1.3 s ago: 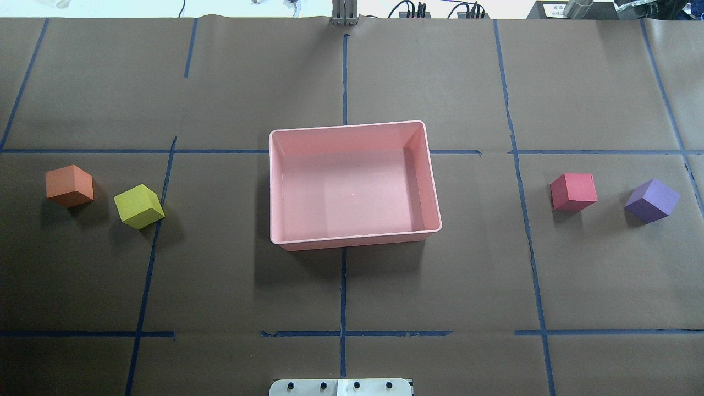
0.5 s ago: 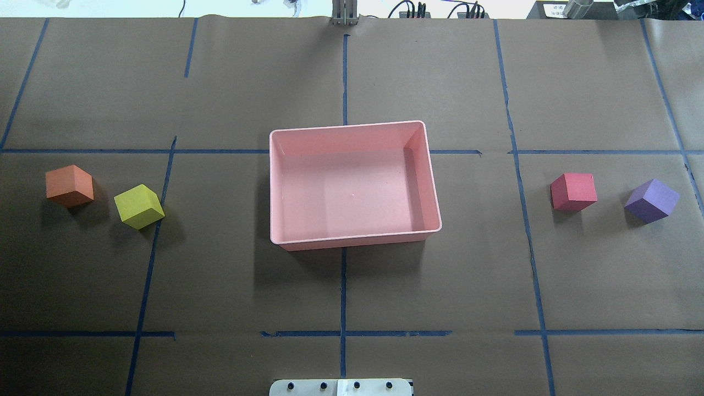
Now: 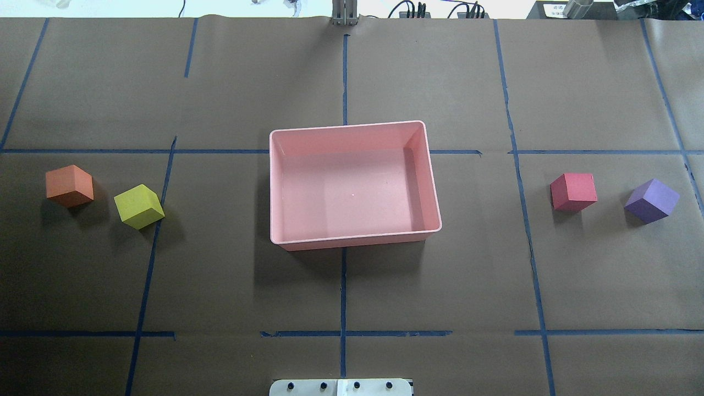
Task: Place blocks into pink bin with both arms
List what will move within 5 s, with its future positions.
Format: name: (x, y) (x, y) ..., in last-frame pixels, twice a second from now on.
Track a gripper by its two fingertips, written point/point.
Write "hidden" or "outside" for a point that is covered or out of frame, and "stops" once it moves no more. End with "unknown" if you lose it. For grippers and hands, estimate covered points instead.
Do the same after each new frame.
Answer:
purple block: (652, 201) (652, 201) (652, 201) (652, 202) (653, 203) (653, 205) (638, 185) (621, 165) (559, 135) (437, 154) (397, 181)
robot's left gripper: outside outside outside outside outside outside outside (9, 175)/(51, 170) (90, 199)/(129, 184) (116, 210)/(155, 194) (115, 212)/(154, 196)
robot's right gripper: outside outside (669, 178)/outside (647, 184)/(688, 199) (641, 194)/(682, 208) (640, 198)/(680, 211) (634, 188)/(660, 197) (601, 149)/(625, 157) (526, 128)/(549, 140) (425, 142)/(450, 156) (379, 174)/(402, 186)

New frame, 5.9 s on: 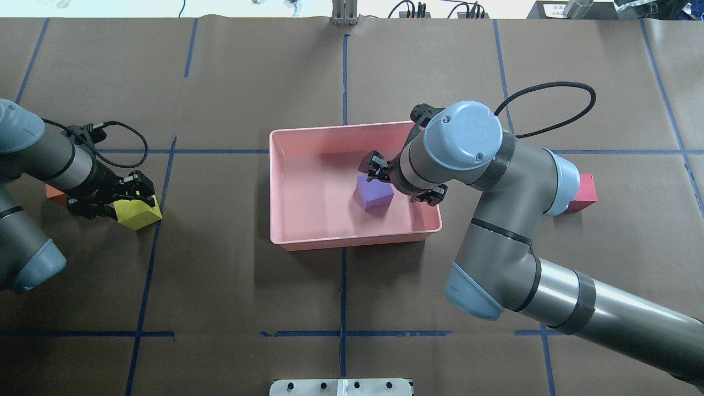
yellow block: (137, 209) (188, 179) (252, 162) (285, 183) (300, 217) stops
red block: (573, 191) (573, 191) (573, 191) (573, 191) (573, 191) (573, 191) (573, 191) (573, 191) (569, 191) (523, 164) (475, 136)
robot's left gripper: (126, 217)/(152, 207) (162, 194)/(184, 184) (249, 164)/(271, 149) (294, 192)/(316, 178) (288, 199)/(325, 176) (288, 197)/(325, 175) (289, 197)/(326, 174) (290, 190)/(327, 167) (261, 169)/(301, 151) (178, 182)/(219, 179) (105, 164)/(146, 174)
robot's right gripper: (376, 170)/(416, 190) (444, 136)/(484, 158) (508, 135)/(552, 149) (546, 159)/(591, 166) (565, 178)/(610, 176) (568, 192)/(610, 185) (560, 197)/(601, 191) (557, 197)/(597, 192) (554, 194)/(583, 191) (529, 157)/(554, 156) (447, 134)/(474, 141)

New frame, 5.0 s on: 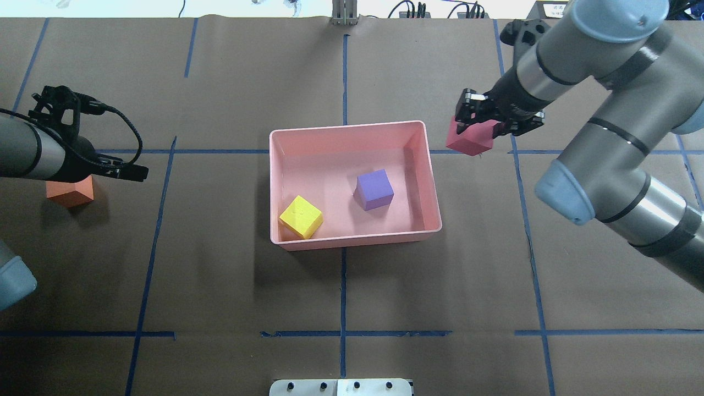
red block: (471, 134) (398, 185) (403, 205) stops
orange block: (69, 186) (69, 186) (69, 186) (69, 186) (69, 186) (80, 180) (123, 156) (246, 164) (320, 187) stops
robot's left gripper: (101, 163)/(142, 174) (70, 153)/(110, 160) (43, 149)/(84, 151) (37, 168)/(80, 162) (43, 187)/(85, 181) (60, 195)/(90, 190) (111, 163)/(135, 159) (262, 170)/(283, 162) (310, 198)/(340, 189) (268, 156)/(307, 147) (173, 131)/(211, 128)
robot's right gripper: (440, 136)/(467, 144) (386, 181)/(412, 189) (384, 189)/(427, 200) (399, 174)/(443, 187) (413, 171)/(456, 185) (423, 163)/(466, 178) (458, 156)/(501, 169) (489, 146)/(533, 158) (497, 150)/(541, 162) (506, 151)/(551, 162) (552, 137)/(597, 144)

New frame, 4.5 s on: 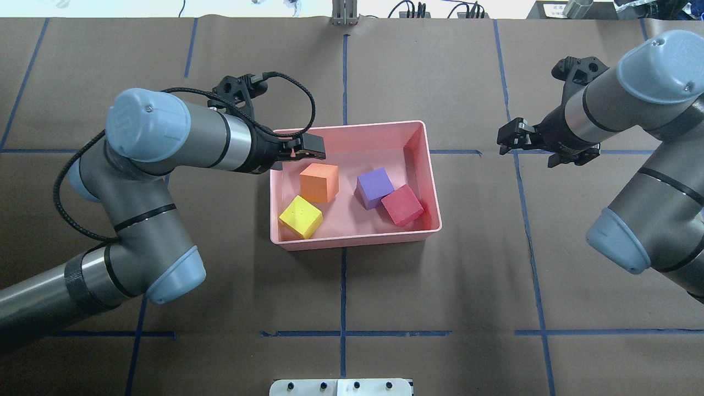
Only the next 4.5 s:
robot's left gripper: (264, 153)/(303, 145) (165, 130)/(202, 127) (11, 104)/(52, 118) outside outside outside outside outside outside outside
robot's right gripper: (508, 150)/(552, 161) (558, 136)/(604, 143) (650, 130)/(696, 131) outside outside outside outside outside outside outside

